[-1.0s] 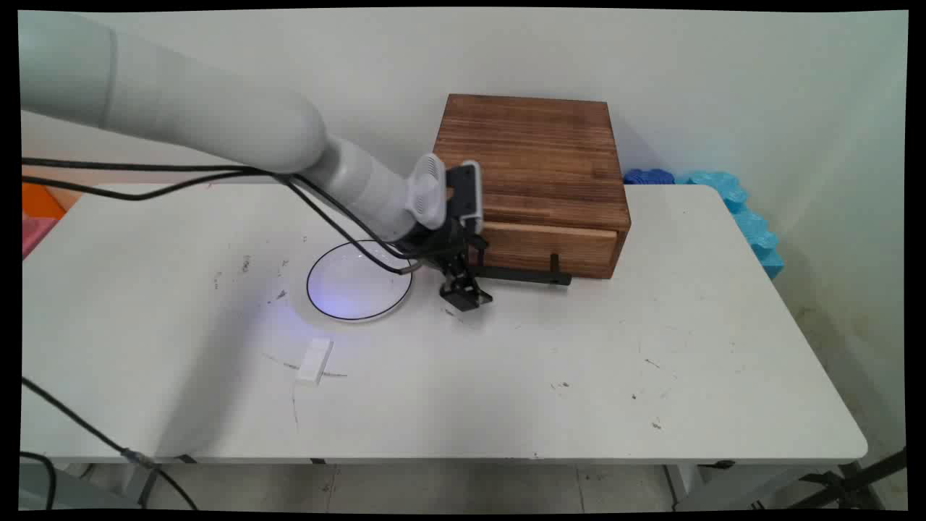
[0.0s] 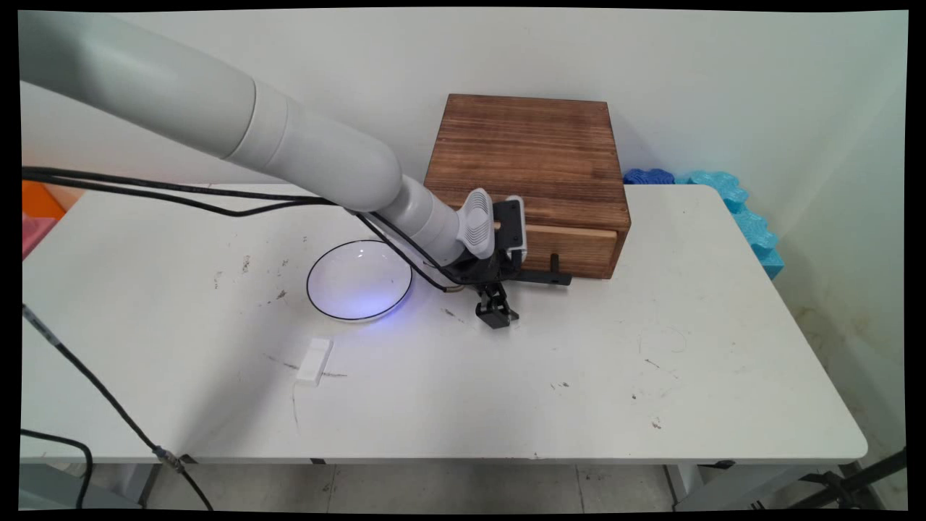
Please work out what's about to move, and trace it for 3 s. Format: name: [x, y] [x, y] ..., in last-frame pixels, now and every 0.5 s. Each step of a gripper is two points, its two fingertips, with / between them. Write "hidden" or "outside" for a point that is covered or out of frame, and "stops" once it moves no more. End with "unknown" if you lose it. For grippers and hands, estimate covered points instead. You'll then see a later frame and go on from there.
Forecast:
wooden drawer with black handle: [524, 208] [523, 222] [523, 236] [522, 255] [521, 277] [519, 300] [518, 320]
metal knife: hidden hidden hidden [519, 236] [518, 247] [518, 268] [517, 287]
metal fork: hidden hidden [514, 258] [513, 272] [511, 297] [511, 324] [509, 346]
robot gripper: [495, 281]/[498, 263] [493, 300]/[495, 285] [491, 319]/[493, 307] [488, 346]/[489, 334] [482, 378]/[484, 366] [476, 412]/[478, 400] [470, 441]/[472, 430]

